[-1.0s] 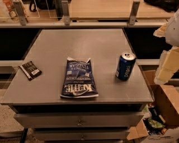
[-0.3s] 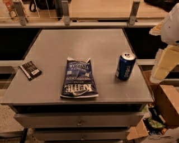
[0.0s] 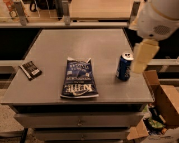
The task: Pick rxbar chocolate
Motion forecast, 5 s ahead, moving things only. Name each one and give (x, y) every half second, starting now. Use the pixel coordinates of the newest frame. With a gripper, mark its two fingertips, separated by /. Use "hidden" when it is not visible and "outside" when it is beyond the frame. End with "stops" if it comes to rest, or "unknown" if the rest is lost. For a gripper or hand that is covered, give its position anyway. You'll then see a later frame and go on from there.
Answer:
robot gripper: (135, 75)/(129, 28) (96, 66)/(96, 24) (61, 65)/(60, 25) (55, 65)/(55, 25) (46, 66)/(47, 27) (35, 69)/(37, 32) (27, 73)/(30, 37) (24, 77)/(28, 43) (24, 82)/(27, 47) (25, 82)/(28, 55) (25, 79)/(28, 64)

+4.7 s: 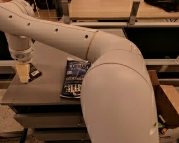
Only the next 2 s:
black rxbar chocolate bar: (30, 72) (30, 72) (33, 71) (38, 68) (42, 61)
robot gripper: (25, 82)/(28, 59) (25, 78)/(27, 67) (29, 76)/(30, 69) (33, 72)/(34, 66) (37, 65)/(38, 59)

